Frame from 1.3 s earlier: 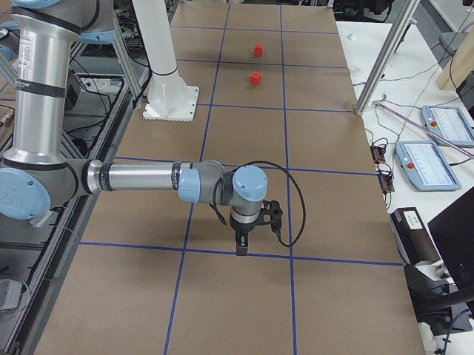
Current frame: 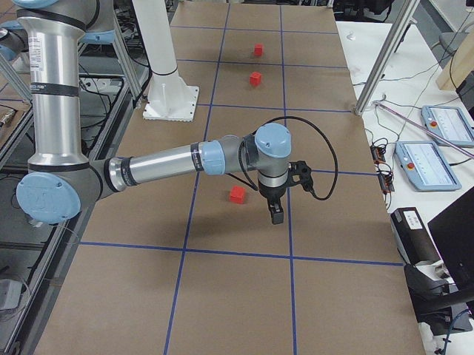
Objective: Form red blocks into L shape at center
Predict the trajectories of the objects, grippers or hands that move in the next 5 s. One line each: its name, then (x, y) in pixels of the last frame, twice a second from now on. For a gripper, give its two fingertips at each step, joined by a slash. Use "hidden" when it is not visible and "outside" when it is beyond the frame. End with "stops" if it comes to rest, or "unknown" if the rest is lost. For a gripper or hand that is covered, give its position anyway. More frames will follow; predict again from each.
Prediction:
red cube: (237, 195) (237, 195) (237, 195) (237, 195) (237, 195) (237, 195) (241, 185) (245, 175) (261, 143) (257, 127) (251, 113)
robot's right gripper: (269, 198)/(275, 222) (277, 187)/(283, 210) (266, 172)/(267, 193) (246, 173)/(245, 191) (240, 180)/(238, 198) (239, 186)/(237, 203) (238, 188)/(237, 202) (244, 172)/(244, 182) (260, 140)/(261, 149) (255, 111)/(255, 118) (244, 97)/(244, 104)

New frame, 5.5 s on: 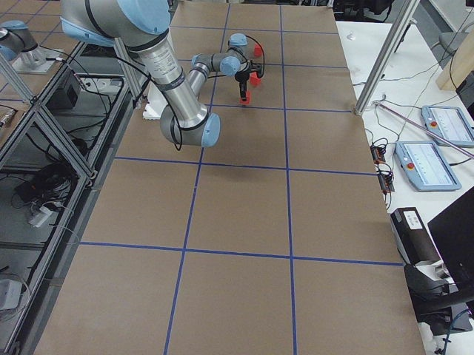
robot's left gripper: outside outside outside outside outside outside outside outside/(275, 3) (278, 22)/(271, 26) (266, 50)/(259, 55) (257, 65)/(250, 71)
robot's right gripper: (244, 95)/(244, 102) (246, 97)/(246, 103) (246, 99)/(245, 106) (246, 101)/(245, 107) (246, 101)/(245, 107) (246, 97)/(245, 107) (254, 92)/(253, 103) (271, 98)/(272, 111) (285, 134)/(292, 150) (278, 184)/(287, 204) (270, 200)/(279, 223)

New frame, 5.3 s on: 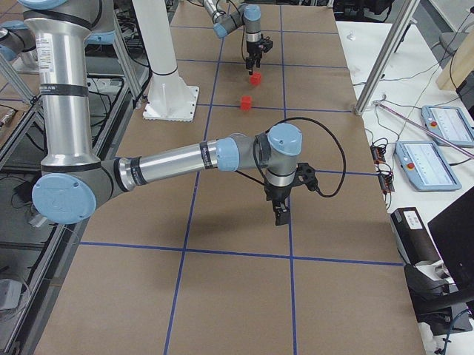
robot's left gripper: (257, 70)/(251, 76) (259, 72)/(253, 80) (260, 74)/(253, 81) (258, 76)/(252, 83) (257, 78)/(251, 85) (256, 79)/(251, 85) (256, 79)/(251, 85) (256, 79)/(251, 85) (258, 80)/(255, 84) (263, 79)/(261, 85) (260, 87)/(259, 92)

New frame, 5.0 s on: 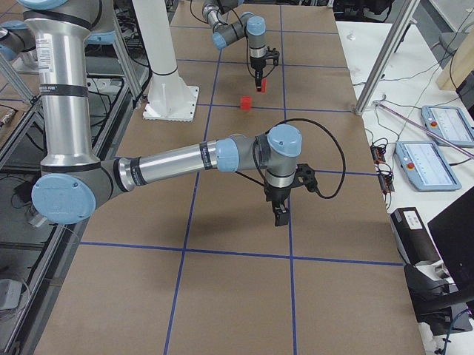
red cube: (261, 85) (261, 90) (260, 95) (259, 99) (258, 100) (257, 102) stops
robot's left gripper: (260, 86)/(259, 92) (258, 94)/(257, 100) (258, 97)/(258, 104) (258, 98)/(257, 105) (258, 100)/(257, 106) (256, 101)/(255, 108) stops

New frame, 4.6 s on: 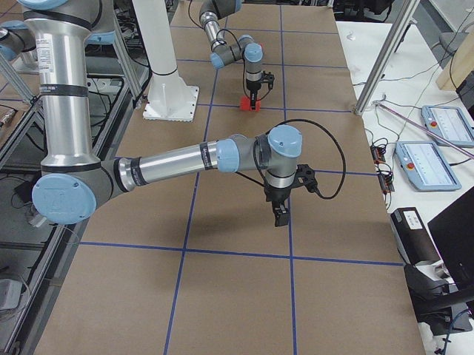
robot's left gripper: (254, 104)/(253, 110) (254, 104)/(253, 111) (254, 104)/(253, 110) (254, 104)/(253, 110) (255, 100)/(254, 110) (261, 87)/(258, 97) (266, 58)/(260, 67) (269, 39)/(263, 47) (267, 37)/(266, 45) (265, 40)/(263, 47) (263, 41)/(261, 49)
robot's right gripper: (269, 202)/(278, 224) (269, 202)/(278, 225) (269, 202)/(278, 225) (269, 202)/(278, 225) (269, 202)/(278, 225) (270, 202)/(278, 225) (270, 202)/(278, 225) (269, 203)/(278, 225) (264, 211)/(271, 234) stops

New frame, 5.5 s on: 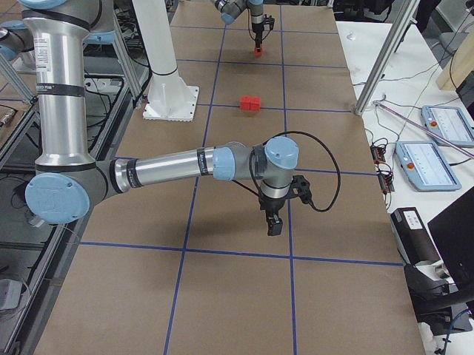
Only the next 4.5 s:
red cube: (258, 50) (258, 50) (260, 51) (263, 52) (264, 58) (262, 69) (260, 79) (258, 85) (257, 89) (255, 93)
robot's left gripper: (260, 46)/(258, 54) (259, 50)/(258, 55) (260, 51)/(259, 55) (269, 53)/(264, 56) (264, 61)/(258, 63) (261, 71)/(252, 73) (263, 83)/(254, 83) (261, 94)/(252, 93) (258, 98)/(248, 97) (258, 99)/(249, 98)

